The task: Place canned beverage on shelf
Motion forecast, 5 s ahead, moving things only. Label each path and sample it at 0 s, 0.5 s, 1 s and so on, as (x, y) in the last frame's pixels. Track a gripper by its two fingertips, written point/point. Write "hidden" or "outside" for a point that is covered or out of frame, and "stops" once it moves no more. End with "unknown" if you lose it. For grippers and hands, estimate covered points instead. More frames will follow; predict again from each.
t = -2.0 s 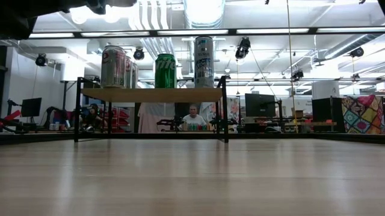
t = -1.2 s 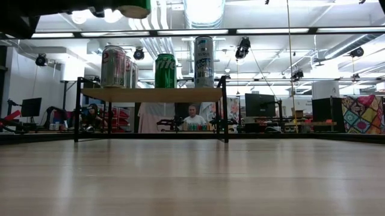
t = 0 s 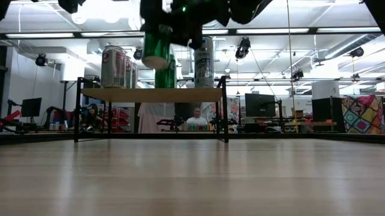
green Sprite can: (157, 45) (163, 52) (158, 59) (159, 60) (161, 62) (162, 64) stops
robot's left gripper: outside outside outside outside outside outside outside outside outside outside (113, 13)/(107, 15)
robot's right gripper: (144, 29)/(160, 39) (151, 37)/(168, 45) (147, 44)/(164, 50) (147, 44)/(164, 49) (148, 47)/(165, 51) (150, 51)/(167, 55) (150, 54)/(167, 58) (150, 54)/(168, 58) stops

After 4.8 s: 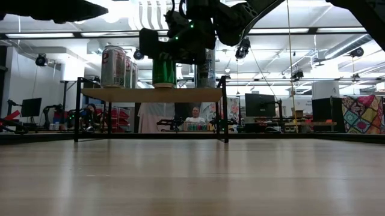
robot's left gripper: (107, 10)/(101, 11) (120, 20)/(115, 25) (127, 33)/(123, 40) (143, 49)/(142, 59) (150, 67)/(150, 77) (157, 63)/(160, 72) (160, 67)/(166, 74) stops
robot's right gripper: (150, 57)/(170, 60) (150, 56)/(170, 59) (150, 55)/(170, 58) (151, 55)/(171, 58) (148, 49)/(169, 54) (148, 50)/(169, 54) (148, 50)/(169, 53) (148, 50)/(168, 53) (148, 49)/(168, 52) (149, 42)/(169, 46) (147, 29)/(167, 33)

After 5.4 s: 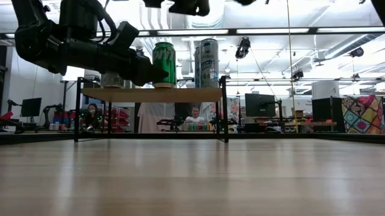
robot's left gripper: (158, 68)/(167, 74) (158, 68)/(167, 74) (158, 68)/(167, 74) (158, 68)/(167, 74) (158, 68)/(167, 74) (158, 68)/(167, 73) (158, 66)/(167, 71) (158, 66)/(167, 71) (152, 50)/(162, 52) (141, 2)/outside outside
robot's right gripper: (147, 6)/(168, 11) (168, 30)/(173, 31) (171, 41)/(171, 41) (174, 54)/(174, 54) (165, 59)/(165, 59) (165, 59)/(165, 59) (164, 59)/(164, 59) (162, 37)/(162, 37) (188, 3)/(188, 3) (203, 6)/(203, 6) (213, 41)/(213, 40)

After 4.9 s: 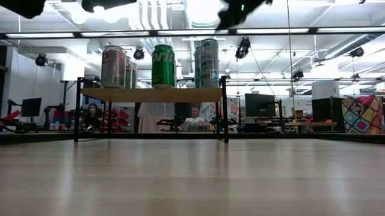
robot's left gripper: outside outside outside/(144, 0) (131, 0)/(144, 1) (132, 1)/(144, 1) (132, 1)/(144, 1) (132, 0)/(144, 0) outside outside stops
robot's right gripper: (213, 30)/(213, 30) (211, 59)/(211, 59) (204, 61)/(204, 61) (202, 57)/(202, 57) (202, 57)/(202, 57) (205, 53)/(205, 53) (208, 50)/(208, 50) (199, 41)/(199, 41) (203, 47)/(203, 47) (205, 47)/(205, 47) (206, 48)/(206, 48)

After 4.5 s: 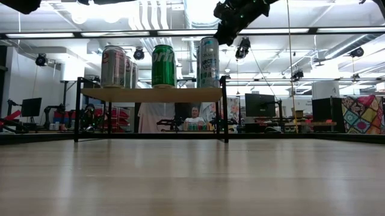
robot's right gripper: (205, 47)/(205, 47) (206, 48)/(206, 48) (208, 48)/(208, 48) (212, 37)/(212, 37) (202, 35)/(202, 35) (205, 43)/(205, 43) (210, 48)/(210, 48) (211, 48)/(211, 48) (207, 21)/(207, 21) (220, 30)/(220, 30) (220, 48)/(220, 48)

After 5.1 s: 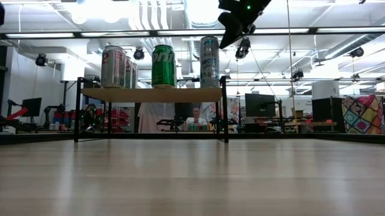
robot's left gripper: outside outside outside outside outside outside outside (113, 23)/(113, 23) (108, 37)/(108, 37) (111, 42)/(111, 42) (113, 46)/(113, 46)
robot's right gripper: (219, 48)/(219, 48) (218, 41)/(218, 41) (200, 37)/(200, 37) (206, 39)/(206, 39) (200, 14)/(200, 14) (199, 10)/(199, 10) stops

